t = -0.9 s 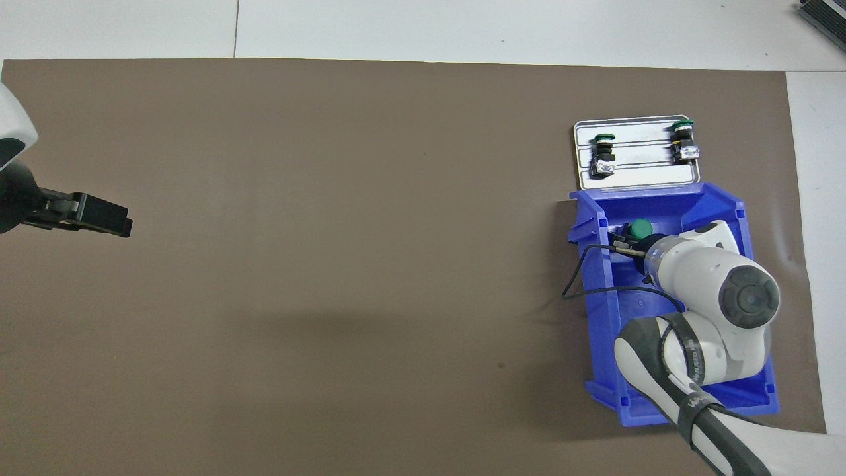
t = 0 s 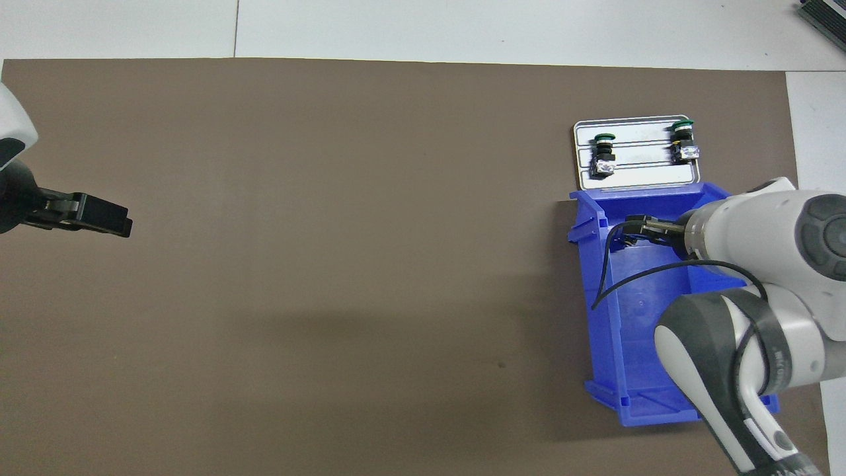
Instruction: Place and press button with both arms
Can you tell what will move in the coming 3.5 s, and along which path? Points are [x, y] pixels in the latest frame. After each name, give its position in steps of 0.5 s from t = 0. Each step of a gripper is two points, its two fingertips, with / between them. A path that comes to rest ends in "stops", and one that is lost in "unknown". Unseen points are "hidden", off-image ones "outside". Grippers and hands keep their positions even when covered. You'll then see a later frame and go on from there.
robot's right gripper: [700, 244]/[642, 230] [760, 231]/[691, 221] [826, 211]/[747, 204] outside/[783, 189] [826, 211]/[753, 203] [820, 208]/[748, 200] [811, 212]/[739, 206] [820, 219]/[744, 214]

